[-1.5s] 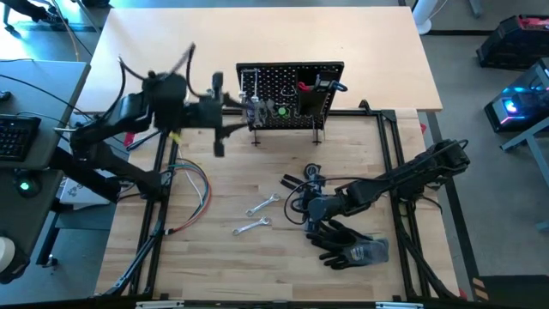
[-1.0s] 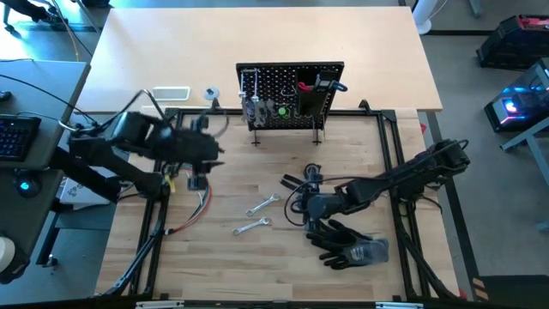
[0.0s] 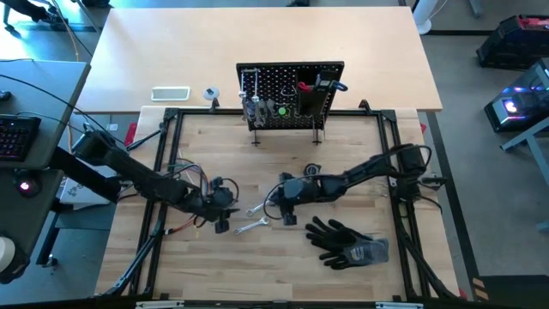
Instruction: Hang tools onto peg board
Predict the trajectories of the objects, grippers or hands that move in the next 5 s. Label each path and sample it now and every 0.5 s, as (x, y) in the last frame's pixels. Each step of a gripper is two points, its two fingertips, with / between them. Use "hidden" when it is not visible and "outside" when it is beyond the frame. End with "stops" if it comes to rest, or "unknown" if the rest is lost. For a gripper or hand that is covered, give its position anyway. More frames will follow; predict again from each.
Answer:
silver wrench: (263, 205) (263, 205) (263, 205) (263, 206) (263, 206) (268, 207) (273, 206) hidden hidden (341, 143) (332, 161)
robot's left gripper: (237, 202)/(238, 209) (245, 205)/(246, 212) (247, 206)/(248, 213) (247, 204)/(248, 211) (247, 204)/(248, 211) (247, 203)/(248, 209) (249, 200)/(251, 207) (257, 194)/(259, 201) (259, 189)/(261, 196) stops
robot's right gripper: (269, 205)/(269, 201) (268, 205)/(268, 200) (269, 206)/(268, 200) (271, 205)/(269, 200) (273, 209)/(270, 200) (274, 209)/(272, 204) (277, 207)/(277, 207) (293, 191)/(293, 191) (319, 152)/(319, 152) (347, 146)/(347, 145) (333, 164)/(333, 163)

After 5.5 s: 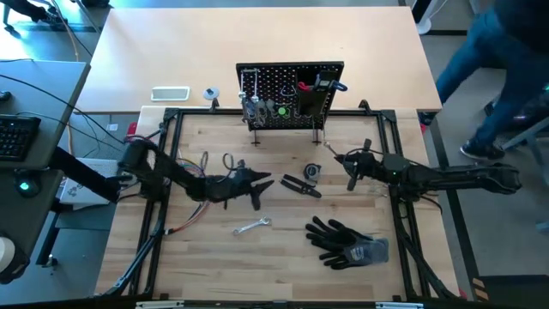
silver wrench: (333, 152) (325, 170) (315, 194) (302, 220) (289, 236) (283, 246) (280, 251) (277, 252) (275, 252) stops
robot's left gripper: (271, 175)/(273, 182) (299, 174)/(302, 180) (301, 176)/(303, 185) (293, 200)/(292, 209) (282, 222)/(277, 230) (275, 231)/(270, 238) (273, 240)/(268, 247) (276, 246)/(270, 252) (278, 245)/(272, 251) (280, 246)/(274, 252) (270, 260)/(268, 262)
robot's right gripper: (334, 156)/(334, 156) (327, 169)/(327, 169) (314, 195)/(314, 195) (303, 223)/(303, 223) (291, 239)/(290, 239) (289, 248)/(289, 248) (287, 254)/(287, 254) (285, 256)/(284, 256) stops

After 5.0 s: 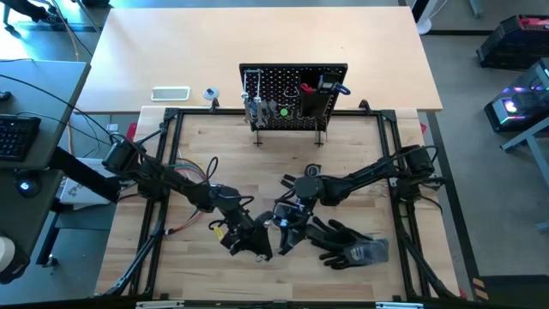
silver wrench: (271, 254) (271, 255) (271, 258) (273, 253) (279, 235) (290, 191) (294, 178) (295, 179) (295, 179) (307, 171) (319, 163)
robot's left gripper: (270, 260)/(268, 262) (269, 262)/(268, 263) (266, 265)/(266, 265) (271, 257)/(271, 257) (275, 241)/(275, 241) (289, 195)/(289, 195) (293, 178)/(293, 178) (295, 178)/(295, 178) (295, 178)/(295, 178) (295, 178)/(295, 178) (295, 170)/(294, 179)
robot's right gripper: (282, 253)/(282, 253) (283, 254)/(283, 254) (287, 256)/(280, 253) (289, 255)/(282, 251) (301, 232)/(295, 226) (314, 201)/(311, 192) (304, 195)/(304, 186) (297, 189)/(298, 180) (290, 186)/(291, 179) (291, 181)/(291, 180) (310, 168)/(310, 168)

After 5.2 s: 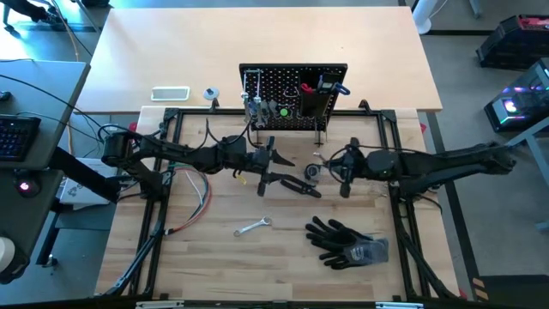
silver wrench: (323, 160) (332, 154) (335, 150) (331, 143) (321, 142) (319, 141) (320, 147) (321, 146) (319, 143) stops
robot's left gripper: (295, 167)/(293, 177) (289, 165)/(288, 175) (283, 168)/(282, 177) (279, 175)/(277, 184) (279, 176)/(278, 186) (279, 177)/(277, 186) (279, 177)/(277, 187) (279, 178)/(277, 187) (279, 178)/(277, 187) (278, 181)/(276, 190) (274, 197)/(272, 206)
robot's right gripper: (321, 164)/(321, 164) (330, 160)/(330, 160) (330, 155)/(330, 155) (327, 148)/(327, 148) (320, 147)/(320, 147) (315, 146)/(315, 146) (317, 156)/(317, 156) (320, 155)/(320, 155) (318, 148)/(318, 148) (318, 148)/(319, 145) (317, 152)/(319, 146)

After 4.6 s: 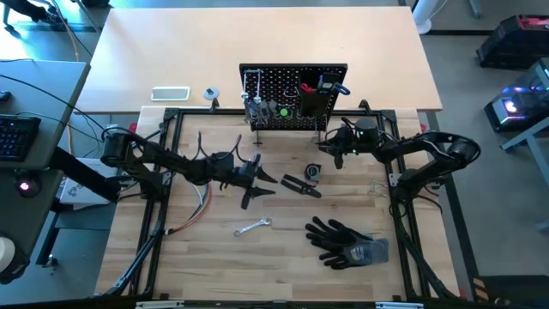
silver wrench: (252, 226) (252, 226) (252, 226) (252, 226) (252, 227) (251, 227) (251, 226) (251, 225) (259, 219) (266, 217) (268, 216)
robot's left gripper: (278, 184)/(276, 193) (273, 201)/(270, 210) (259, 224)/(256, 232) (246, 229)/(244, 238) (242, 226)/(241, 233) (228, 228)/(228, 233) (232, 235)/(232, 235) (236, 235)/(236, 235) (244, 231)/(244, 231) (251, 229)/(251, 229) (251, 229)/(251, 229)
robot's right gripper: (318, 148)/(319, 145) (318, 154)/(319, 147) (319, 168)/(320, 161) (322, 186)/(321, 179) (322, 197)/(320, 189) (321, 200)/(320, 191) (321, 201)/(320, 192) (320, 202)/(319, 193) (315, 211)/(312, 201) (288, 224)/(284, 213) (275, 218)/(270, 208)

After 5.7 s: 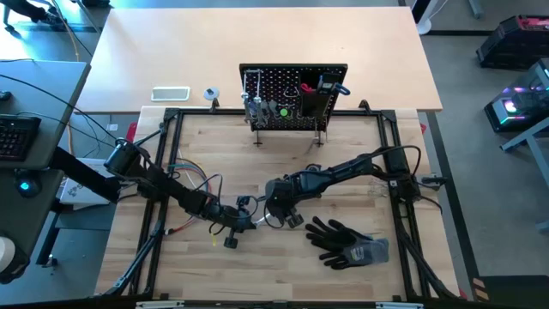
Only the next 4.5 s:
silver wrench: (269, 216) hidden hidden hidden hidden (337, 151) (337, 150) (337, 147) (336, 145) (333, 145)
robot's left gripper: (253, 227)/(253, 227) (255, 221)/(255, 221) (253, 208)/(253, 209) (252, 208)/(252, 208) (254, 204)/(254, 204) (258, 205)/(258, 205) stops
robot's right gripper: (281, 214)/(278, 209) (290, 211)/(288, 205) (312, 196)/(311, 190) (323, 170)/(324, 163) (342, 159)/(345, 154) (344, 159)/(348, 154) (345, 156)/(349, 152) (346, 154)/(350, 150) (341, 151)/(345, 147) (337, 152)/(346, 145)

